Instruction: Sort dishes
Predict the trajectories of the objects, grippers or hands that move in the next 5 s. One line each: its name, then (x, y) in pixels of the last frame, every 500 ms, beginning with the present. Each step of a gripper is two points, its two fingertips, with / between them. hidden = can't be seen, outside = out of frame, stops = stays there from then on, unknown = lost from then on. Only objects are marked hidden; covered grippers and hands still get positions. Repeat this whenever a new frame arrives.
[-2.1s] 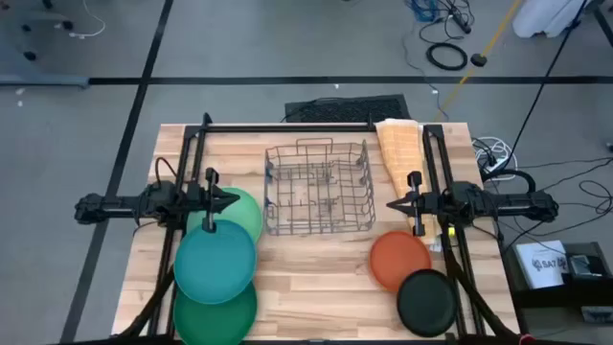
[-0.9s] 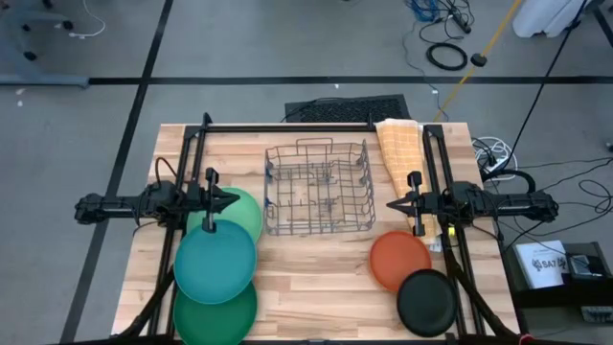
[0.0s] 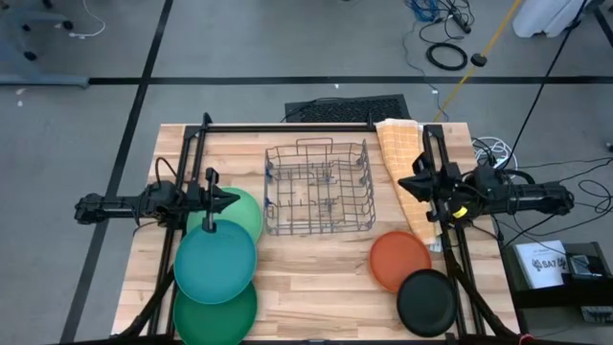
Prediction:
teal plate: (215, 262) (215, 262) (215, 262) (215, 262) (215, 262) (215, 261) (215, 261) (215, 260) (220, 241) (228, 218) (235, 194)
robot's left gripper: (240, 197)/(240, 198) (240, 197)/(240, 198) (240, 194)/(240, 195) (234, 199)/(234, 200) (231, 197)/(231, 198) (230, 196)/(230, 197) (230, 196)/(230, 197) (230, 196)/(230, 197) (229, 195)/(229, 196) (180, 179)/(179, 180) (174, 167)/(173, 168)
robot's right gripper: (396, 182)/(396, 182) (348, 186)/(348, 186) (285, 203)/(285, 203) (252, 262)/(248, 254) (251, 275)/(243, 265) (246, 280)/(238, 271) (251, 282)/(243, 273) (247, 277)/(244, 274) (246, 279)/(246, 279) (238, 276)/(238, 276) (249, 239)/(249, 239)

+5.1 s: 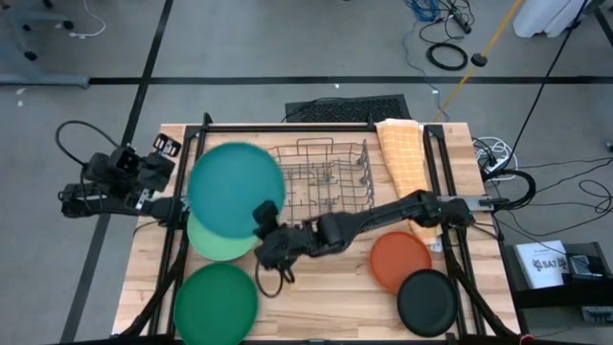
teal plate: (237, 190) (278, 161) (296, 160) (305, 165) (301, 166) (297, 168) (299, 168) (293, 162) (291, 164) (286, 164) (280, 163)
robot's left gripper: (174, 164)/(173, 166) (211, 168)/(206, 182) (240, 167)/(241, 182) (269, 181)/(269, 195) (276, 192)/(274, 204) (279, 190)/(277, 197) (278, 190)/(278, 192) (276, 190)/(276, 191) (285, 188)/(286, 189) (272, 171)/(273, 171) (266, 172)/(267, 172)
robot's right gripper: (255, 230)/(255, 230) (287, 201)/(287, 201) (313, 196)/(313, 196) (313, 205)/(313, 205) (308, 204)/(308, 204) (305, 206)/(305, 206) (310, 200)/(309, 195) (331, 183)/(330, 170) (356, 159)/(358, 148) (369, 149)/(370, 144) (370, 149)/(370, 148)

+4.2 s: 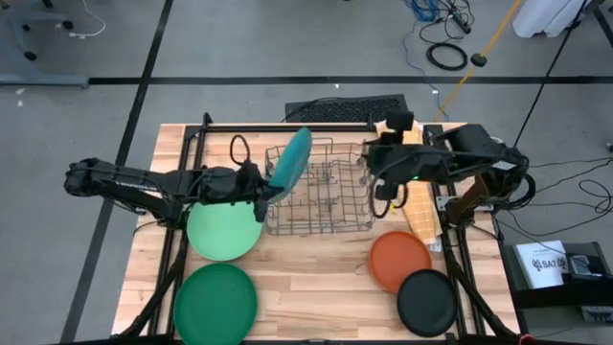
teal plate: (290, 165) (284, 164) (277, 163) (274, 162) (276, 163) (278, 169) (281, 173) (281, 173) (279, 173) (277, 173) (274, 175)
robot's left gripper: (284, 186)/(284, 187) (265, 168)/(266, 168) (268, 172)/(269, 173) (277, 175)/(278, 175) (277, 172)/(278, 172) (278, 178)/(279, 178) (283, 183)/(284, 184) (279, 182)/(287, 186) (269, 177)/(278, 184) (260, 175)/(270, 185) (249, 176)/(255, 188)
robot's right gripper: (363, 154)/(365, 144) (369, 151)/(370, 147) (369, 149)/(369, 149) (369, 149)/(369, 149) (369, 149)/(369, 149) (369, 149)/(369, 149) (369, 150)/(369, 149) (368, 154)/(368, 154) (368, 154)/(368, 154) (368, 156)/(368, 156) (365, 161)/(365, 161)

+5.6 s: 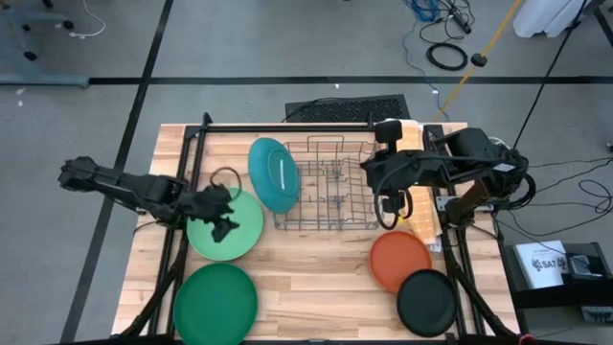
light green plate: (225, 223) (226, 224) (226, 225) (227, 225) (228, 223) (231, 213) (232, 181) (234, 150) (236, 118) (292, 151) (301, 166)
robot's left gripper: (234, 213)/(240, 227) (240, 237)/(245, 249) (240, 242)/(245, 254) (247, 245)/(252, 258) (247, 247)/(250, 255) (240, 245)/(240, 246) (224, 233)/(224, 234) (214, 191)/(214, 192) (235, 158)/(235, 159) (286, 185)/(286, 186) (298, 191)/(298, 191)
robot's right gripper: (361, 165)/(361, 164) (357, 166)/(357, 166) (357, 166)/(356, 165) (356, 166)/(356, 165) (356, 166)/(356, 165) (356, 166)/(356, 165) (356, 166)/(356, 165) (356, 166)/(356, 165) (356, 157)/(356, 156) (351, 146)/(351, 146) (350, 146)/(350, 146)

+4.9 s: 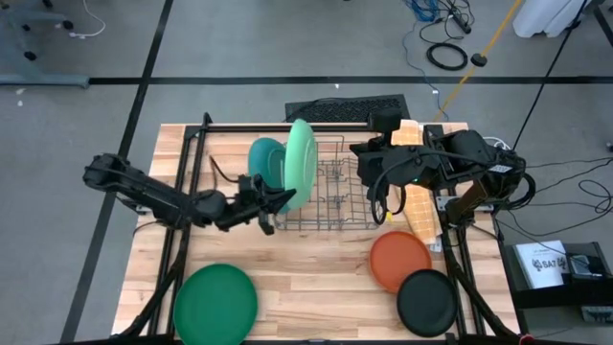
robot's left gripper: (296, 190)/(296, 190) (303, 191)/(303, 191) (300, 188)/(300, 188) (301, 190)/(302, 191) (300, 188)/(302, 191) (300, 190)/(303, 193) (301, 192)/(307, 201) (302, 192)/(307, 204) (295, 180)/(300, 194) (297, 179)/(301, 184) (298, 181)/(302, 187)
robot's right gripper: (350, 146)/(350, 146) (350, 146)/(350, 146) (349, 149)/(349, 148) (349, 149)/(349, 148) (348, 152)/(348, 152) (338, 175)/(338, 175) (318, 194)/(318, 193) (316, 194)/(316, 194) stops

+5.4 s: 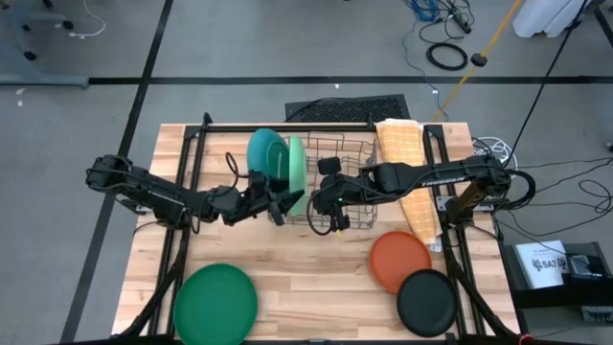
teal plate: (271, 166) (271, 166) (271, 166) (270, 165) (267, 162) (264, 159) (262, 157) (265, 150) (267, 147) (269, 144) (271, 141)
light green plate: (297, 175) (297, 175) (297, 175) (296, 174) (292, 172) (289, 169) (286, 168) (289, 160) (290, 157) (291, 154) (292, 150)
wire dish rack: (324, 180) (324, 180) (324, 180) (322, 180) (319, 178) (315, 177) (313, 176) (315, 172) (317, 169) (318, 167) (320, 165)
robot's left gripper: (298, 179)/(304, 192) (293, 180)/(300, 197) (284, 177)/(291, 197) (266, 169)/(271, 192) (258, 189)/(258, 213) (259, 199)/(261, 223) (263, 204)/(265, 228) stops
robot's right gripper: (313, 195)/(313, 195) (313, 195)/(313, 195) (313, 195)/(313, 195) (302, 188)/(302, 187) (287, 178)/(287, 178) (300, 193)/(300, 193) (280, 209)/(280, 208) (274, 193)/(274, 193) (281, 185)/(281, 184) (296, 210)/(296, 208) (313, 201)/(314, 190)

